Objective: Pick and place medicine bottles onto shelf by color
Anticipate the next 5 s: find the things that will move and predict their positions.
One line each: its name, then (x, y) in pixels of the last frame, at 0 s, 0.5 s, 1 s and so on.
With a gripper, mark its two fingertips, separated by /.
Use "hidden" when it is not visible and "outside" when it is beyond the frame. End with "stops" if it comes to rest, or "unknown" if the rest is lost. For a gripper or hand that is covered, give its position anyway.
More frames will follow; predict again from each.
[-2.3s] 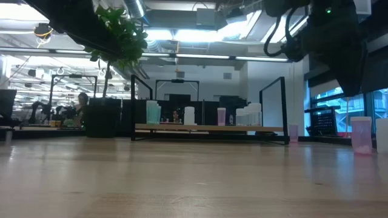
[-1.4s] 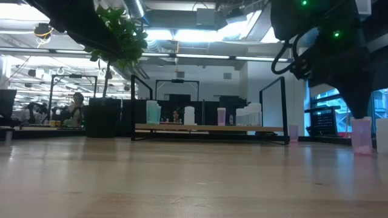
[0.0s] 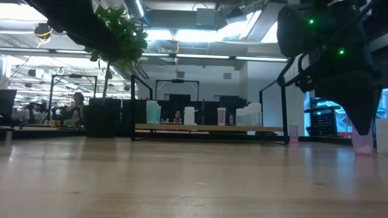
pink medicine bottle: (362, 135) (358, 134) (299, 99) (237, 47) (231, 63) (225, 80) (224, 92) (224, 104) (224, 114) stops
robot's left gripper: (120, 54)/(119, 49) (120, 54)/(119, 49) (120, 54)/(119, 49) (120, 54)/(119, 49) (120, 54)/(119, 49) (122, 52)/(122, 48) (125, 46)/(129, 43) stops
robot's right gripper: (368, 134)/(373, 127) (361, 134)/(365, 131) (302, 97)/(307, 99) (237, 43)/(242, 47) (228, 50)/(231, 53) (226, 79)/(226, 79) (226, 98)/(225, 97) (227, 109)/(225, 108) (226, 112)/(225, 111) stops

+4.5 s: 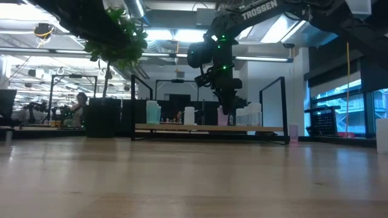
robot's right gripper: (226, 114)/(224, 113) (226, 114)/(225, 113) (227, 115)/(225, 113) (225, 108)/(223, 107) (224, 79)/(222, 79) (232, 30)/(234, 34) (238, 6)/(241, 13) (257, 12)/(264, 17) (291, 36)/(304, 37) (290, 77)/(303, 76) (292, 95)/(306, 96)

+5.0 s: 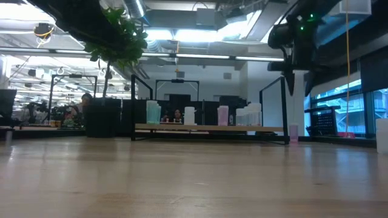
robot's left gripper: (124, 49)/(126, 46) (124, 49)/(126, 46) (127, 52)/(130, 48) (131, 56)/(136, 54) (130, 60)/(133, 56) stops
robot's right gripper: (292, 95)/(306, 96) (288, 101)/(300, 103) (299, 105)/(299, 105) (304, 111)/(304, 112) (305, 111)/(304, 112) (297, 111)/(295, 110) (297, 111)/(295, 110) (290, 107)/(288, 108) (291, 108)/(290, 109) (294, 109)/(291, 109) (294, 116)/(292, 117)

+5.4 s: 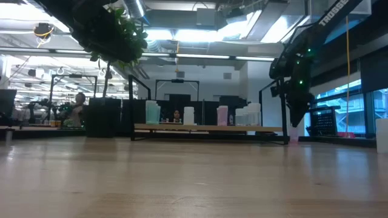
pink medicine bottle: (294, 133) (300, 139) (300, 139) (300, 139) (300, 139) (300, 139) (329, 140) (349, 141) stops
robot's left gripper: (131, 60)/(135, 58) (131, 60)/(135, 58) (131, 60)/(135, 58) (66, 59)/(33, 40) (57, 57)/(19, 35) (58, 57)/(19, 35) (87, 58)/(60, 48) (91, 58)/(67, 50) (99, 58)/(79, 51) (114, 59)/(101, 53) (120, 62)/(110, 56)
robot's right gripper: (293, 126)/(292, 125) (296, 128)/(294, 127) (306, 129)/(299, 127) (302, 129)/(297, 126) (302, 129)/(297, 126) (301, 128)/(297, 127) (307, 142)/(303, 138) (309, 137)/(303, 135) (310, 103)/(307, 106) (334, 74)/(329, 81) (331, 70)/(330, 78)

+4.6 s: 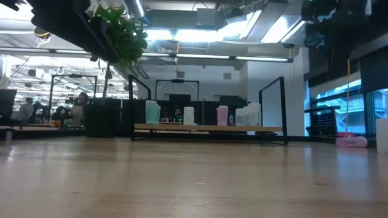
robot's left gripper: (117, 60)/(105, 54) (120, 62)/(110, 56) (138, 52)/(134, 42) (140, 54)/(137, 44) (140, 54)/(137, 44) (140, 54)/(137, 44) (140, 53)/(137, 44) (164, 36)/(161, 27) (212, 41)/(211, 36) (223, 61)/(225, 58) (219, 66)/(222, 65)
robot's right gripper: (333, 71)/(330, 78) (331, 73)/(331, 79) (348, 98)/(340, 97) (345, 113)/(335, 110) (354, 127)/(342, 123) (337, 104)/(332, 103) (319, 51)/(320, 58) (338, 35)/(341, 45) (336, 36)/(338, 45) (322, 48)/(342, 55) (312, 69)/(343, 79)

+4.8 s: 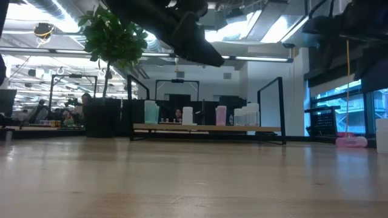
robot's right gripper: (325, 74)/(357, 80) (302, 65)/(330, 77) (297, 68)/(325, 79) (297, 67)/(324, 79) (298, 69)/(327, 80) (313, 86)/(344, 92) (330, 111)/(354, 120) (328, 119)/(349, 129) (329, 122)/(350, 130) (342, 121)/(366, 128) (339, 124)/(361, 132)

